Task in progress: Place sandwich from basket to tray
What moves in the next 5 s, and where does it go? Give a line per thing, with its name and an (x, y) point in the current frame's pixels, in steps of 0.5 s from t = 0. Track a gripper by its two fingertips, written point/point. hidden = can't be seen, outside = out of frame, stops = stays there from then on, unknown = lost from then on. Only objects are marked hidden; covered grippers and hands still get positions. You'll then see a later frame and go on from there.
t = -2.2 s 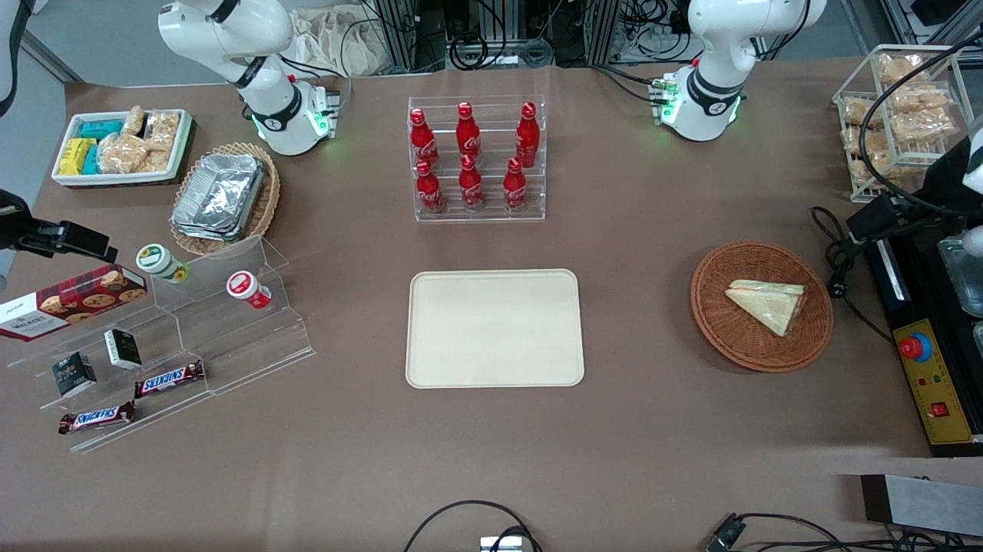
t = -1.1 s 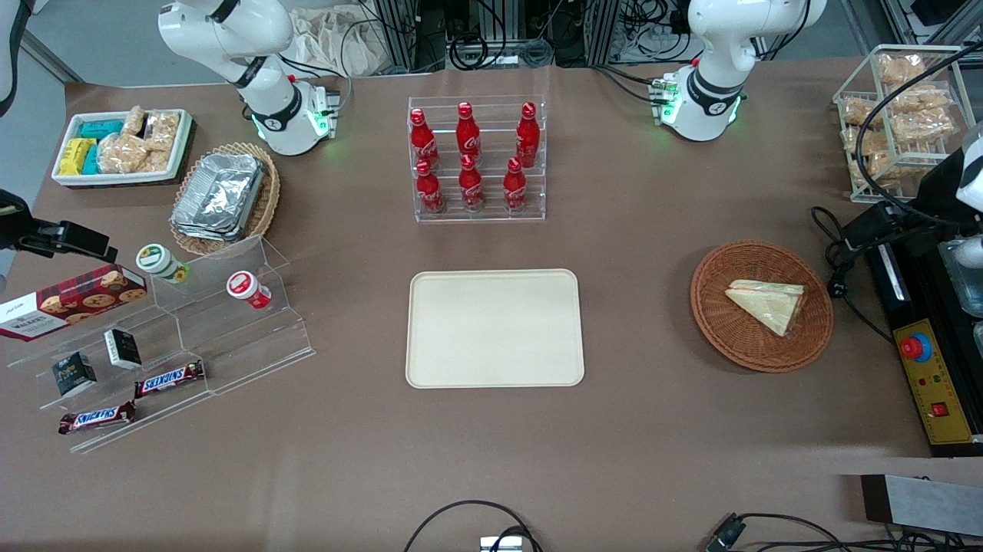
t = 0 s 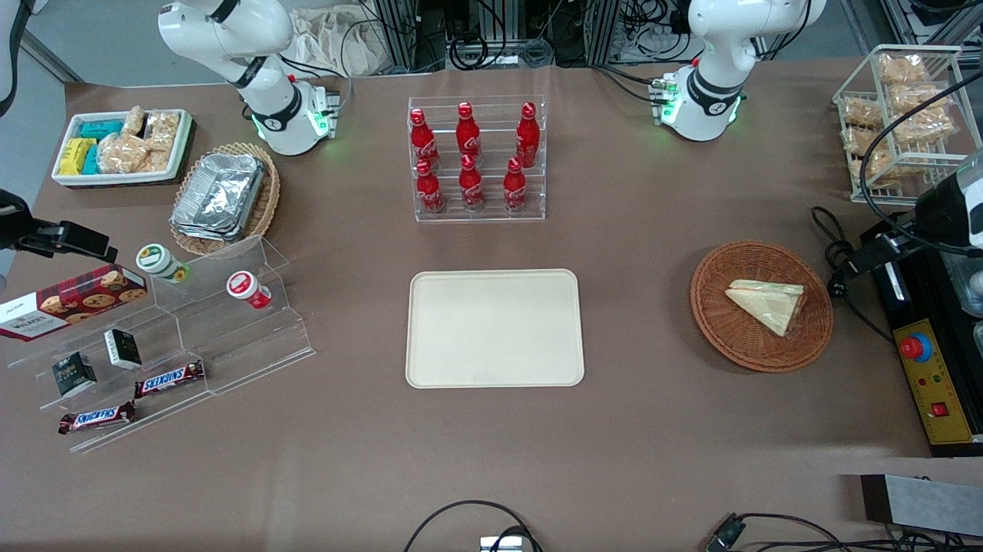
wrapped triangular sandwich: (769, 304) (769, 304) (769, 304) (769, 304) (769, 304) (769, 304) (769, 304) (763, 306) (760, 304) (754, 291) (742, 276)
gripper: (846, 273)/(896, 250) (826, 298)/(862, 268) (826, 295)/(849, 262) (821, 299)/(836, 266) (802, 309)/(816, 277) (791, 314)/(804, 283) (780, 320)/(793, 290) (772, 319)/(782, 295) (768, 314)/(773, 303) (784, 284)/(790, 278) (750, 271)/(760, 269)

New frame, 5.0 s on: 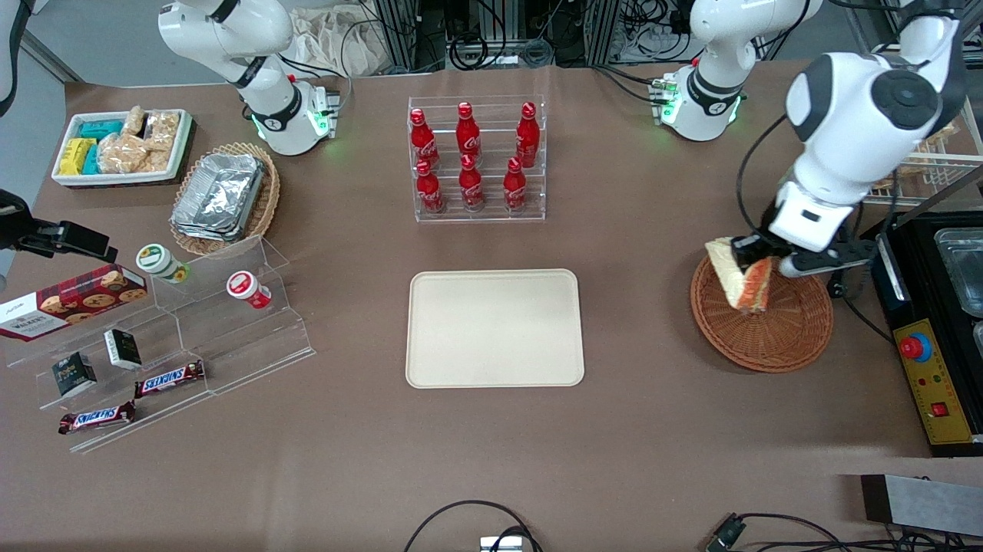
wrapped triangular sandwich: (740, 274) (681, 278) (632, 304) (596, 313) (581, 310) hidden hidden hidden hidden hidden hidden
gripper: (743, 271)/(753, 269) (681, 271)/(692, 271) (629, 298)/(640, 297) (583, 302)/(594, 301) (558, 296)/(568, 295) (534, 297)/(544, 297) (539, 308)/(548, 307) (539, 318)/(548, 318) (538, 321)/(545, 320) (536, 320)/(545, 320) (525, 325)/(560, 323)

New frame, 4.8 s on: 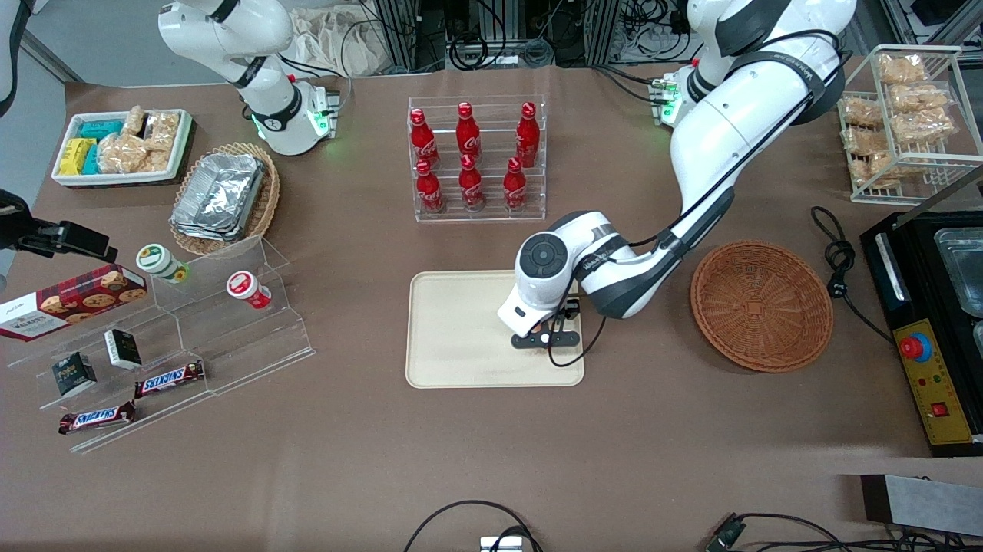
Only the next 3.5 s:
gripper: (530, 322)/(556, 321) (522, 332)/(564, 329) (528, 328)/(572, 322) (588, 325)/(638, 313) (690, 335)/(744, 316) (717, 334)/(772, 316) (803, 304)/(865, 293) (851, 257)/(922, 256)

